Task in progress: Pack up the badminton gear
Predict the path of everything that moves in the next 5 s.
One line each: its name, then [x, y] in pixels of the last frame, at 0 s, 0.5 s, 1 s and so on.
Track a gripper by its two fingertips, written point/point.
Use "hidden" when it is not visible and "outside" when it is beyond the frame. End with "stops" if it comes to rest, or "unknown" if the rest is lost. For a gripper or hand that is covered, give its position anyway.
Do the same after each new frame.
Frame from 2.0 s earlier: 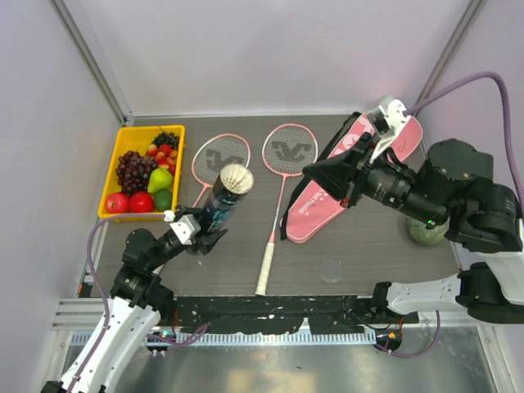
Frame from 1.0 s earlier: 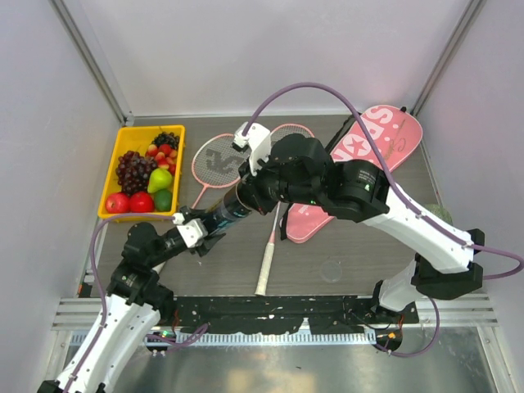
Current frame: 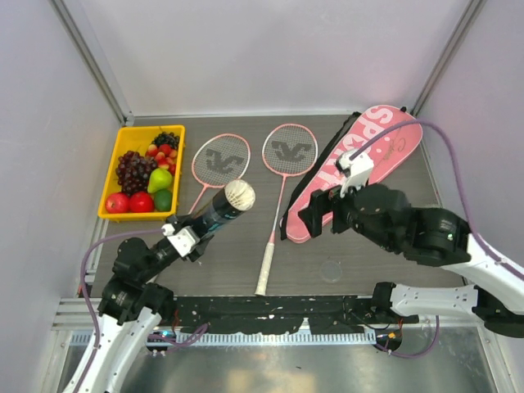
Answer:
dark shuttlecock tube: [223, 209] [216, 207] [208, 205] [207, 205] [207, 205] [207, 204] [205, 203] [205, 202] [199, 198] [180, 186] [171, 181]
clear round plastic lid: [331, 271] [331, 271] [331, 271] [331, 271] hidden hidden hidden [237, 247] [233, 258] stops
robot's left gripper: [198, 214]/[213, 233] [188, 211]/[206, 228] [187, 210]/[206, 227] [188, 210]/[206, 227] [188, 210]/[206, 227] [187, 210]/[205, 227] [184, 210]/[203, 225] [183, 209]/[202, 225] [182, 209]/[201, 224] [157, 206]/[181, 214] [148, 206]/[172, 212]
robot's right gripper: [298, 213]/[330, 198] [316, 257]/[346, 249] [317, 269]/[342, 265] [317, 269]/[338, 266] [314, 268]/[333, 265] [283, 233]/[297, 231] [240, 229]/[245, 232] [235, 231]/[241, 240] [234, 222]/[238, 227] [218, 251]/[237, 232] [230, 266]/[246, 243]

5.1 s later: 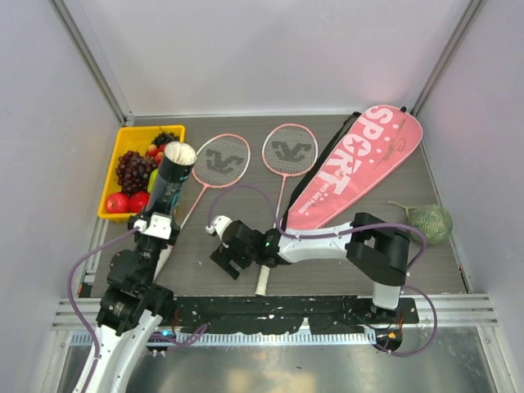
dark shuttlecock tube: [170, 180] [170, 180] [170, 180] [172, 181] [173, 181] [175, 182] [177, 183] [178, 183] [179, 184] stops
clear round plastic lid: [233, 260] hidden hidden hidden hidden hidden hidden [310, 251] hidden [310, 251] [310, 251]
robot's left gripper: [148, 206]/[172, 212] [148, 206]/[172, 212] [148, 206]/[172, 212] [148, 206]/[172, 212] [150, 205]/[173, 212] [153, 205]/[176, 212] [154, 205]/[178, 212] [155, 205]/[179, 212] [157, 205]/[180, 213] stops
robot's right gripper: [228, 268]/[244, 246] [228, 271]/[241, 251] [235, 254]/[247, 239] [292, 219]/[308, 207] [323, 224]/[333, 211] [319, 243]/[328, 227] [298, 248]/[306, 230] [285, 246]/[293, 224] [300, 254]/[306, 249] [296, 254]/[301, 251] [296, 253]/[302, 250]

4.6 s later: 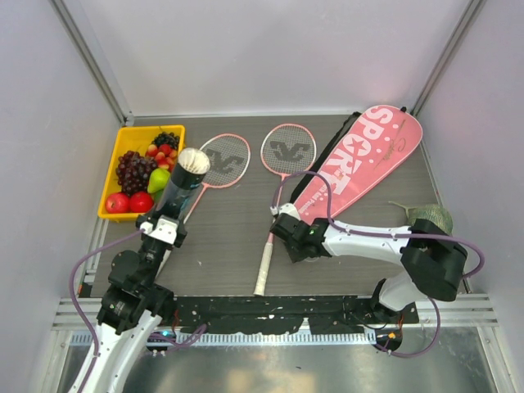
dark shuttlecock tube: [182, 185] [182, 186] [183, 186] [194, 194] [220, 213] [230, 216] [231, 216] stops
clear round plastic lid: [310, 251] [310, 251] hidden hidden [307, 195] [280, 188] [258, 199] [257, 202] [257, 204] stops
robot's left gripper: [160, 205]/[183, 214] [161, 205]/[183, 214] [161, 205]/[184, 214] [170, 206]/[192, 217] [203, 216]/[217, 235] [211, 220]/[222, 241] [208, 222]/[220, 242] stops
robot's right gripper: [295, 254]/[301, 251] [297, 253]/[303, 250] [299, 255]/[302, 253] [302, 253]/[302, 253] [301, 213]/[301, 213] [282, 190]/[282, 189] [253, 207]/[253, 206] [252, 211]/[253, 210] [251, 215]/[251, 214] stops

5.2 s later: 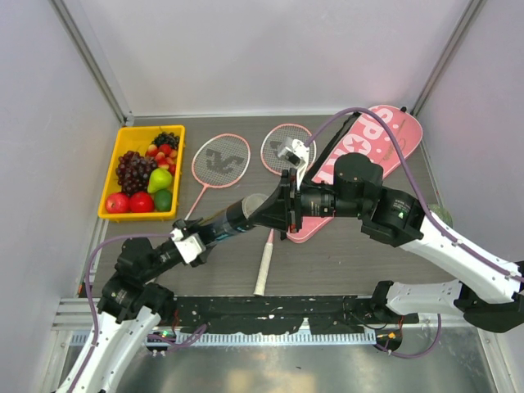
clear round plastic lid: [256, 209] [257, 212] [259, 215] [258, 214] [256, 214] [258, 217] [264, 220] [267, 215] [260, 207] [255, 207] [253, 208]
robot's right gripper: [249, 217]/[250, 216] [245, 215]/[245, 214] [268, 206]/[274, 189] [262, 209]/[274, 195] [259, 207]/[265, 199] [257, 204]/[259, 202] [265, 207]/[266, 206] [268, 200]/[269, 199] [264, 191]/[264, 190] [260, 189]/[260, 188] [256, 194]/[257, 193]

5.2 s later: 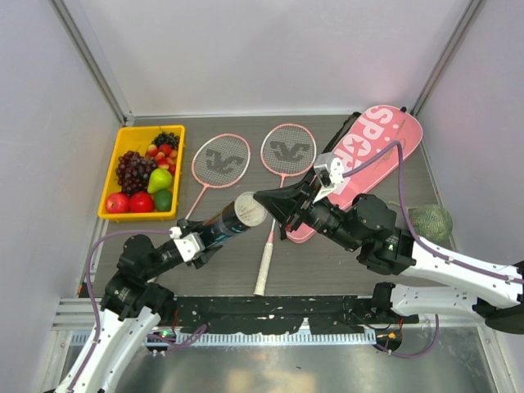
dark shuttlecock tube: [230, 221] [230, 220] [231, 220] [230, 219] [225, 218] [224, 215] [221, 210] [217, 211] [222, 217] [226, 217] [226, 215]
clear round plastic lid: [251, 209] [251, 207] [251, 206] [249, 206] [238, 209] [237, 203] [231, 194] [227, 197] [237, 205] [241, 205] [238, 202]
robot's right gripper: [255, 194]/[256, 193] [255, 198]/[258, 194] [252, 202]/[259, 193] [246, 200]/[253, 191] [235, 204]/[241, 195] [238, 199]/[247, 188] [234, 196]/[243, 186] [231, 193]/[236, 188] [242, 191]/[243, 190] [245, 188]/[246, 188] [239, 187]/[239, 186]

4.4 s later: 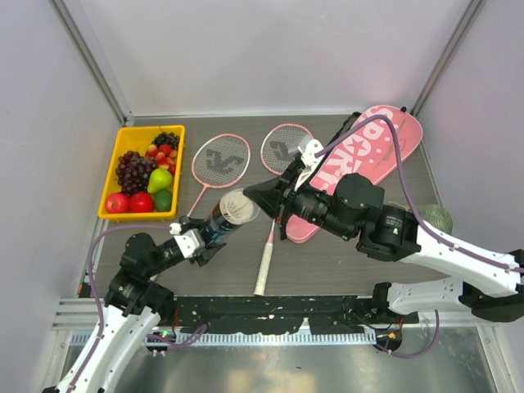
clear round plastic lid: [242, 205] [238, 202] [234, 200] [232, 202] [231, 206] [229, 209] [222, 207] [224, 207] [229, 212] stops
robot's right gripper: [246, 189]/[247, 188] [239, 187]/[239, 186] [238, 185]/[239, 184] [237, 186]/[238, 186] [230, 203]/[236, 197] [226, 207]/[236, 197] [217, 205]/[227, 196] [215, 202]/[227, 193] [227, 201]/[249, 183] [258, 185]/[260, 183] [225, 212]/[226, 210]

